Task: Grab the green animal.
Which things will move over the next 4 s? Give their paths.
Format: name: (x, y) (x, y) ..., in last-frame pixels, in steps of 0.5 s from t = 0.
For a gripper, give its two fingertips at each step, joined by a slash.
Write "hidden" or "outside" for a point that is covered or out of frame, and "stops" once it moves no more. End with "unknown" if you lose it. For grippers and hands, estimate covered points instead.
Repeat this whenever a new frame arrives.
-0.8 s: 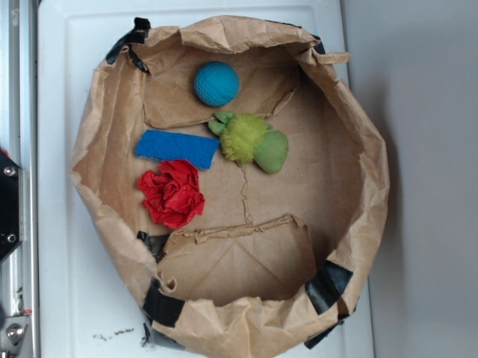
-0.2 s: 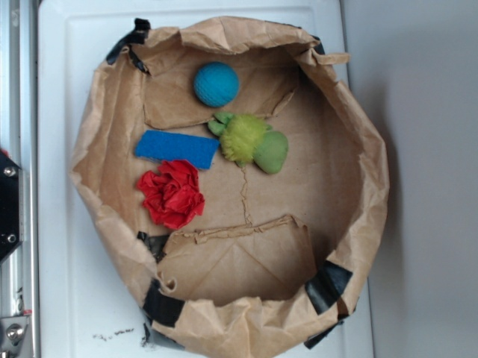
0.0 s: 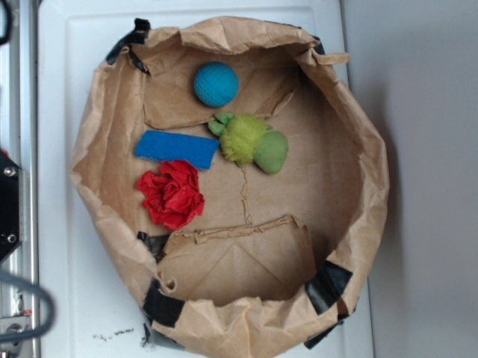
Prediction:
green plush animal: (249, 142) (249, 142) (249, 142) (249, 142) (249, 142) hidden hidden hidden (226, 176)
crumpled red paper: (171, 193) (171, 193) (171, 193) (171, 193) (171, 193) (172, 193) (169, 195) (162, 198) (154, 201)
blue rectangular sponge: (176, 148) (176, 148) hidden hidden (176, 148) (176, 148) (176, 151) (174, 157) (172, 163)
robot's right gripper: outside (10, 144)/outside (163, 154)/(153, 247) (230, 130)/(224, 209) (245, 101)/(232, 180) (252, 126)/(233, 194) (252, 139)/(235, 194) (247, 153)/(236, 189) (224, 172)/(211, 212)

